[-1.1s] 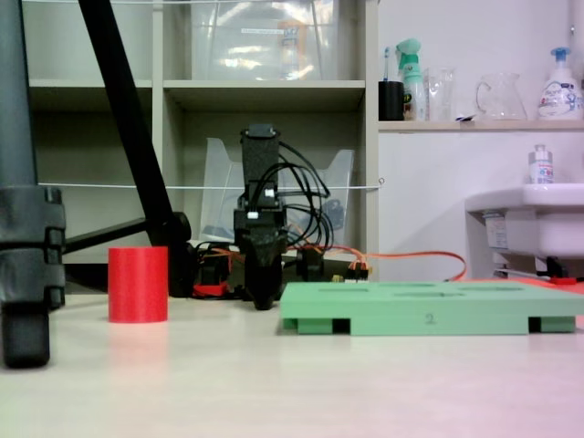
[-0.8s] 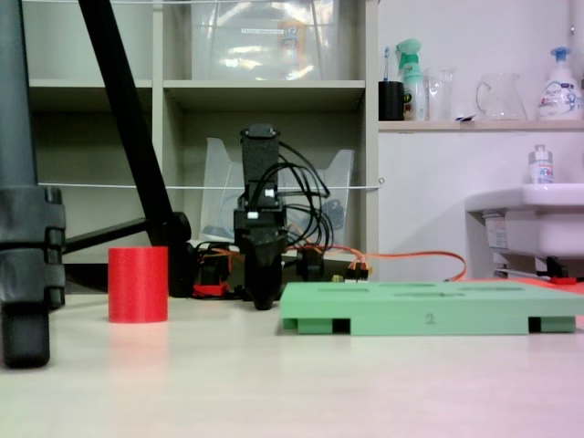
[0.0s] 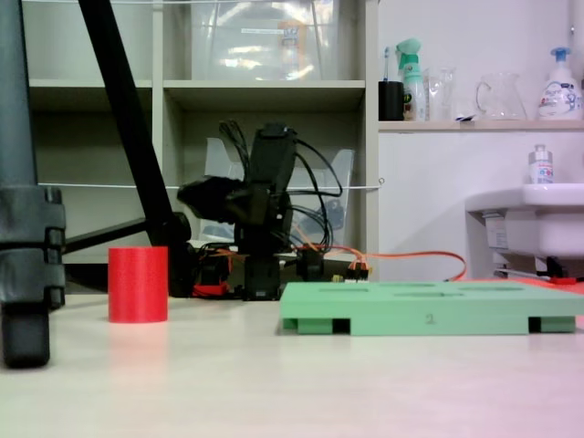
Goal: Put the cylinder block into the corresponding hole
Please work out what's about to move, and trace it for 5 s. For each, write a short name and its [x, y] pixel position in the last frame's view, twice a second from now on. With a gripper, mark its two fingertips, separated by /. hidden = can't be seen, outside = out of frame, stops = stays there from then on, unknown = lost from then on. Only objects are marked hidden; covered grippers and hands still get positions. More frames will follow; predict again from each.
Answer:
red cylinder block: [138, 284] [138, 284] [138, 284] [137, 284] [128, 284] [177, 268] [269, 242] [361, 215] [398, 249] [411, 266] [405, 277]
gripper: [188, 207]/[225, 212] [192, 233]/[227, 231] [152, 266]/[207, 263] [109, 271]/[164, 268] [86, 270]/[137, 267] [87, 272]/[131, 270] [248, 171]/[303, 166] [351, 204]/[390, 199] [396, 243]/[426, 237] [416, 262]/[442, 256] [393, 248]/[425, 244]

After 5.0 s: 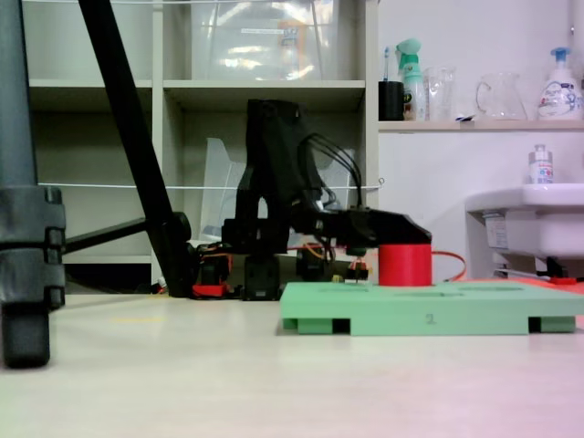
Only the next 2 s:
gripper: [393, 248]/[425, 244] [288, 224]/[311, 251] [234, 272]/[243, 302] [237, 288]/[245, 314] [239, 289]/[247, 314]

